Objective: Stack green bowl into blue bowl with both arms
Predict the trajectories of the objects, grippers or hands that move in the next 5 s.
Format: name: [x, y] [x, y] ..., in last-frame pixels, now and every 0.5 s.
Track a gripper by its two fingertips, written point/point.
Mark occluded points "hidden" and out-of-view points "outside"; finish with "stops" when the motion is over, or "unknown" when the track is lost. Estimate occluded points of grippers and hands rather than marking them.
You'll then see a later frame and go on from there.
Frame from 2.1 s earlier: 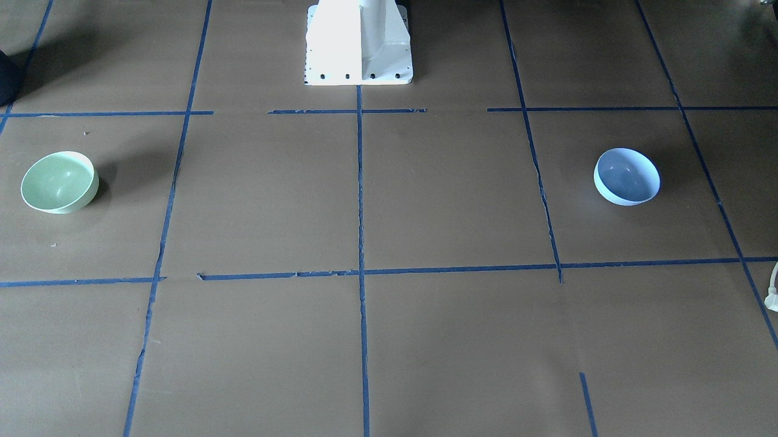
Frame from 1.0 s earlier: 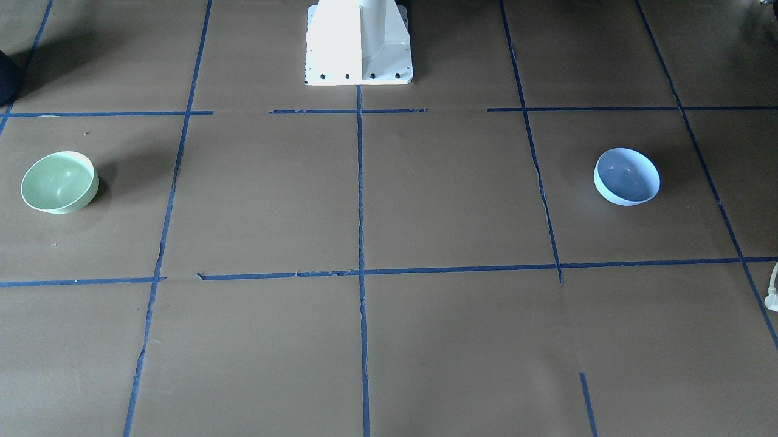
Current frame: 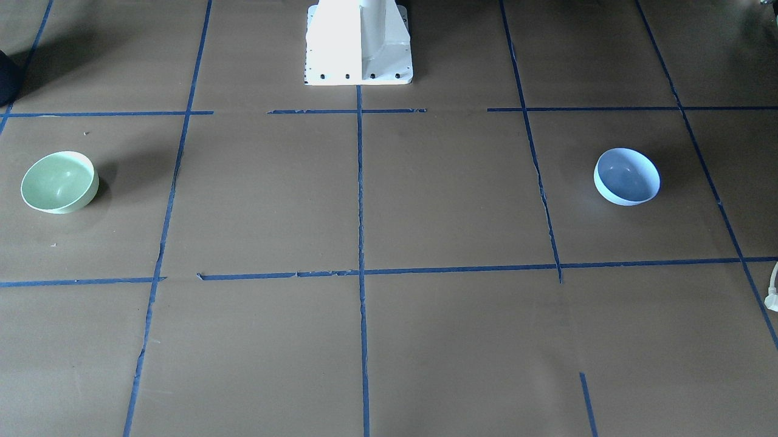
blue bowl: [626, 177] [626, 177] [626, 177] [626, 177] [606, 181] [566, 183] [472, 175] [378, 168] [356, 168] stops
robot's left gripper: outside/[777, 144] [761, 156]/[722, 149] [692, 167]/[658, 162] [673, 179]/[640, 175] [643, 182]/[625, 180] [565, 191]/[563, 191] [404, 167]/[402, 167] [380, 169]/[378, 169] [380, 170]/[378, 170] [389, 168]/[363, 168] [403, 166]/[363, 164]
robot's right gripper: outside outside outside outside outside outside outside outside outside outside [25, 185]/outside

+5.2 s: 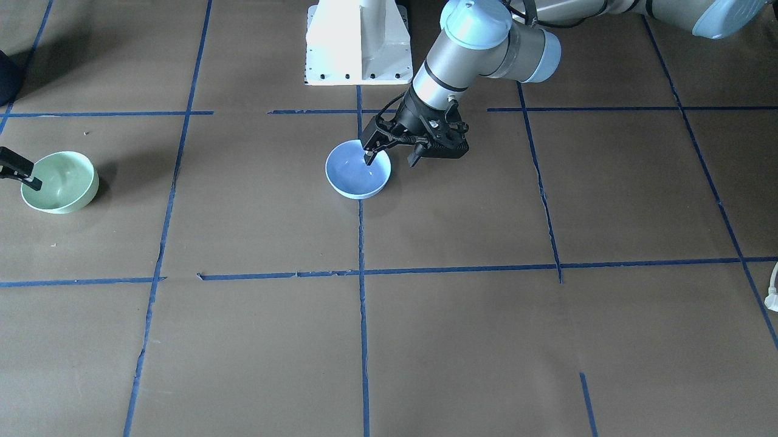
green bowl: [60, 182] [87, 177] [115, 171] [197, 165] [293, 160] [319, 158] [345, 156] [361, 157] [359, 160] stops
robot's left gripper: [405, 166]/[365, 164] [407, 166]/[366, 165] [407, 164]/[367, 161] [422, 153]/[380, 146] [431, 154]/[389, 146] [431, 157]/[389, 151] [431, 157]/[389, 151] [430, 156]/[388, 150] [430, 157]/[388, 151] [436, 161]/[395, 156] [441, 162]/[401, 158]
robot's right gripper: [40, 189]/outside [58, 194]/[29, 201] [68, 192]/[65, 193] [182, 177]/[180, 178] [305, 166]/[302, 166] [345, 155]/[342, 155] [345, 156]/[342, 156] [340, 161]/[337, 161] [339, 165]/[336, 165] [356, 153]/[329, 153] [316, 131]/[279, 132]

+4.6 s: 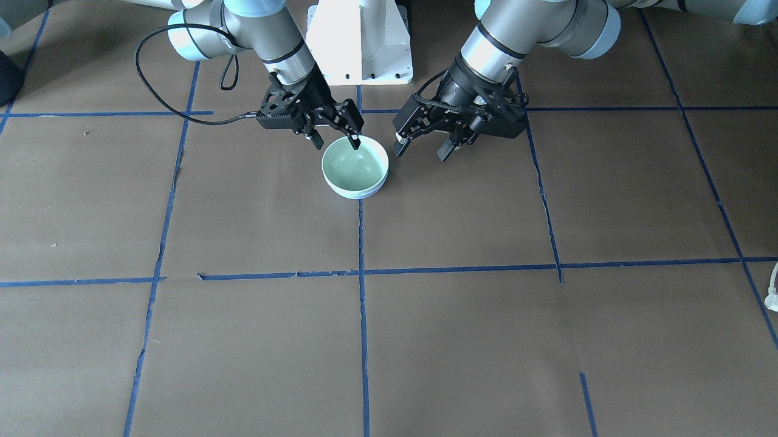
robot's left gripper: [437, 161]/[396, 157] [445, 163]/[405, 159] [523, 182]/[483, 177] [672, 185]/[628, 173] outside/[770, 153] outside outside stops
robot's right gripper: [356, 147]/[325, 147] [293, 136]/[256, 135] [140, 161]/[98, 161] outside outside outside outside outside outside outside outside

